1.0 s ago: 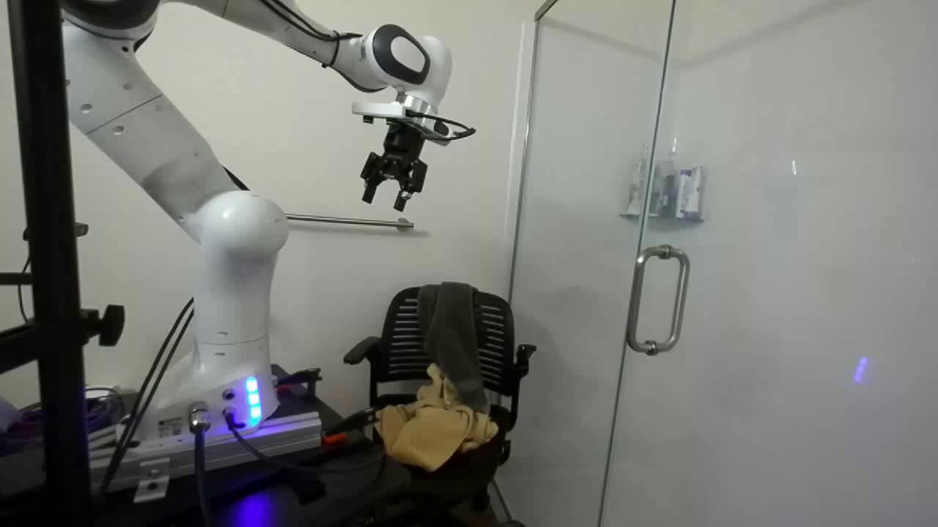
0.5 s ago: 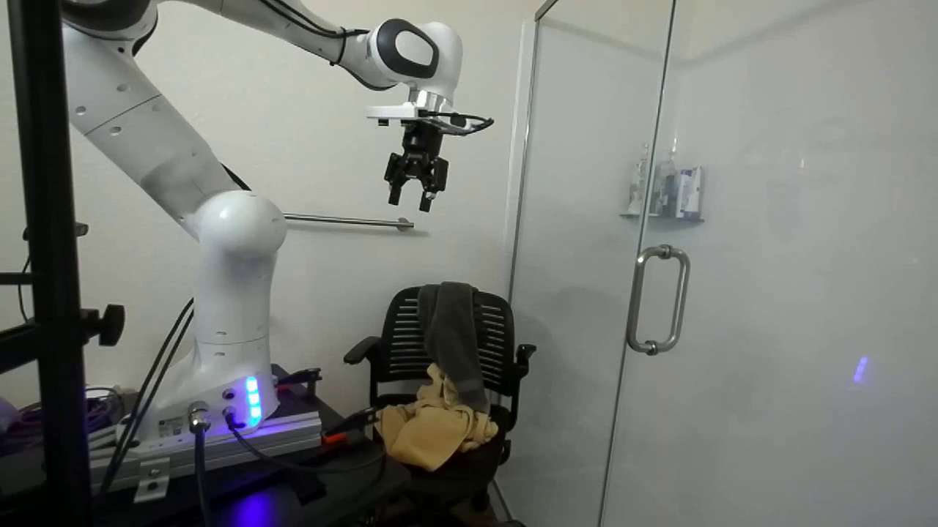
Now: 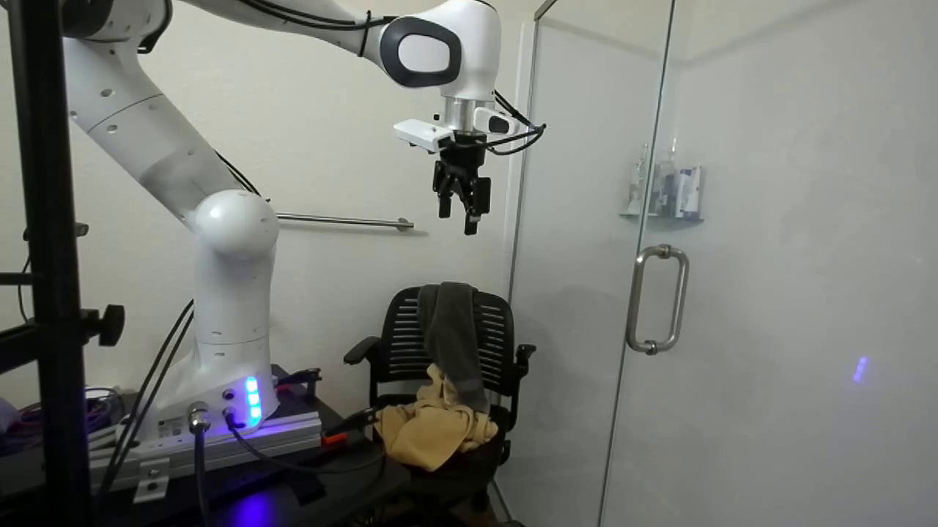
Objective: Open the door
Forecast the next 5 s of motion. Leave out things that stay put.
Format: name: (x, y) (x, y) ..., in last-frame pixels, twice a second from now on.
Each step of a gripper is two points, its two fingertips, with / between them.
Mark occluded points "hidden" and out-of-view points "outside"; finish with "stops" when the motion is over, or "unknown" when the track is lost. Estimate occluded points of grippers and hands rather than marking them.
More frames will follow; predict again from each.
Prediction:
black two-finger gripper: (444, 217)/(469, 234) (490, 235)/(518, 243) (529, 255)/(558, 261) (556, 263)/(584, 270) (577, 262)/(604, 268) (592, 258)/(620, 265) (603, 252)/(631, 260) (614, 249)/(642, 258) (622, 259)/(649, 269) (629, 268)/(655, 280) (631, 271)/(656, 282)

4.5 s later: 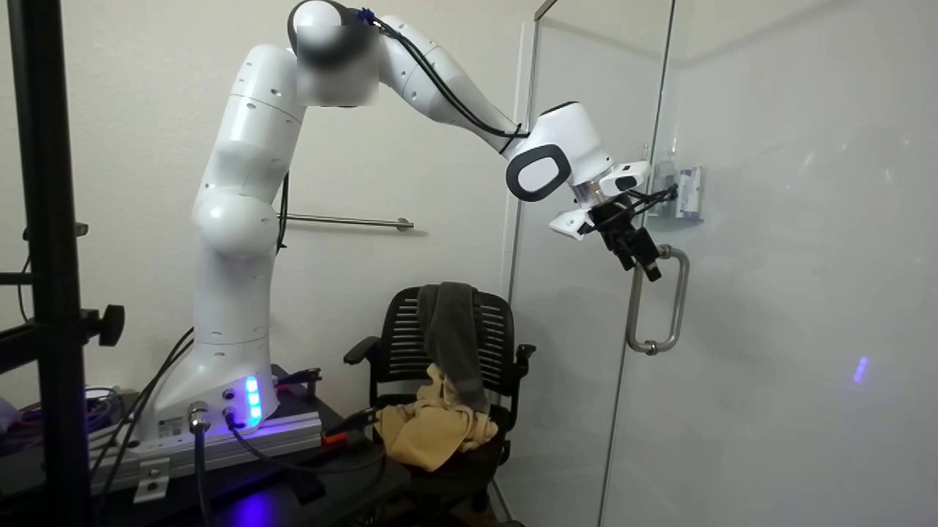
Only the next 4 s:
glass shower door with metal handle: (790, 266) (790, 266) (790, 266) (790, 266) (787, 266) (783, 266) (771, 266) (764, 267) (751, 268)
black two-finger gripper: (629, 268)/(655, 280) (631, 270)/(656, 282) (633, 273)/(656, 284) (634, 275)/(656, 285) (629, 278)/(644, 285) (623, 280)/(631, 285) (598, 283)/(605, 285) (583, 283)/(590, 286) (558, 284)/(565, 287)

